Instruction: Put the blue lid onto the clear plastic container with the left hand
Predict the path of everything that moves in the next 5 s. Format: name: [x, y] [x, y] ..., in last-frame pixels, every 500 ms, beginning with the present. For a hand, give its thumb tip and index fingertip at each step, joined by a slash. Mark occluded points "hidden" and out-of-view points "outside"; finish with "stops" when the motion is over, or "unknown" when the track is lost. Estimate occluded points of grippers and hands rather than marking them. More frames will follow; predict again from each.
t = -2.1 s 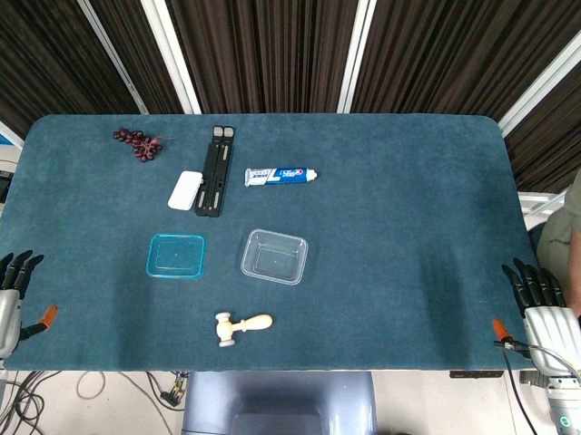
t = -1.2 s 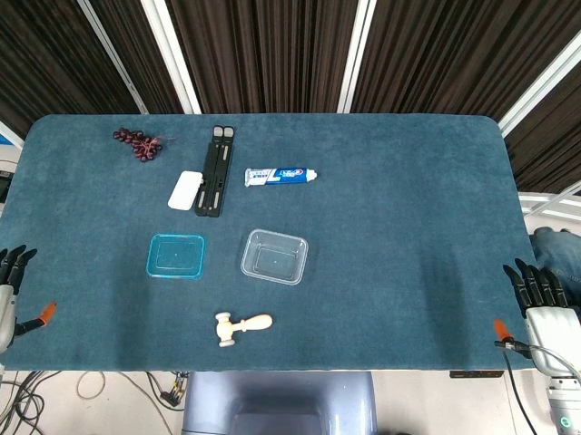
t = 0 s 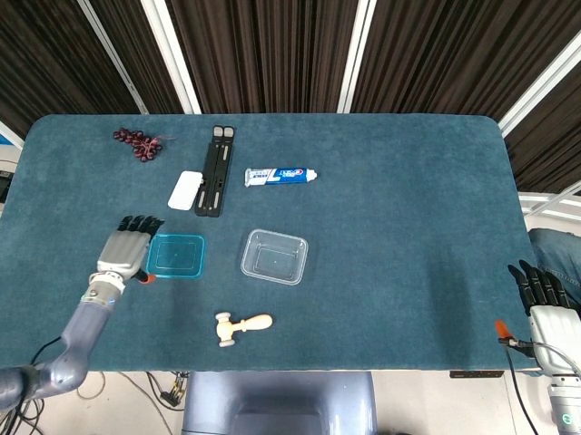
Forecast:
blue plastic lid: [176, 256] [176, 256] [176, 256] [176, 256] [173, 254] [176, 247] [205, 238] [249, 241] [270, 251] [275, 255] [275, 257]
left robot hand: [153, 277]/[163, 221] [170, 283]/[182, 230] [176, 283]/[192, 230] [179, 282]/[194, 231] [176, 280]/[189, 230] [178, 274]/[190, 222] [205, 265]/[220, 212] [245, 267]/[266, 216] [265, 276]/[288, 227] [269, 281]/[292, 232] [270, 283]/[294, 234]
right robot hand: [498, 321]/[509, 266] [499, 321]/[511, 266] [499, 321]/[512, 266] [501, 321]/[514, 266] [502, 321]/[516, 266] [503, 320]/[518, 265] [505, 320]/[520, 265] [506, 319]/[523, 265] stops

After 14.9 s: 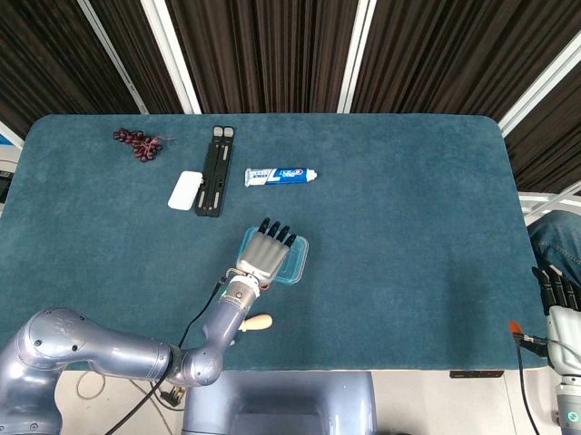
left robot hand: [268, 286]/[294, 235] [269, 286]/[296, 236] [271, 288]/[299, 238] [272, 296]/[306, 247] [276, 276]/[305, 241] [278, 261]/[303, 230] [277, 260]/[301, 231] [275, 261]/[298, 235] stops

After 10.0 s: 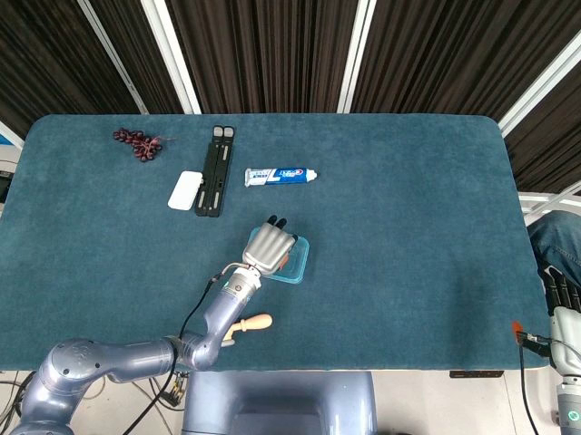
left robot hand: [285, 260]/[296, 237] [279, 258]/[293, 234] [269, 247]/[284, 223] [258, 237]/[272, 212] [259, 239]/[273, 214] [260, 242]/[273, 218] [261, 243]/[275, 221] [262, 244]/[275, 221] [262, 244]/[275, 222] [264, 243]/[279, 215] [267, 240]/[286, 205]

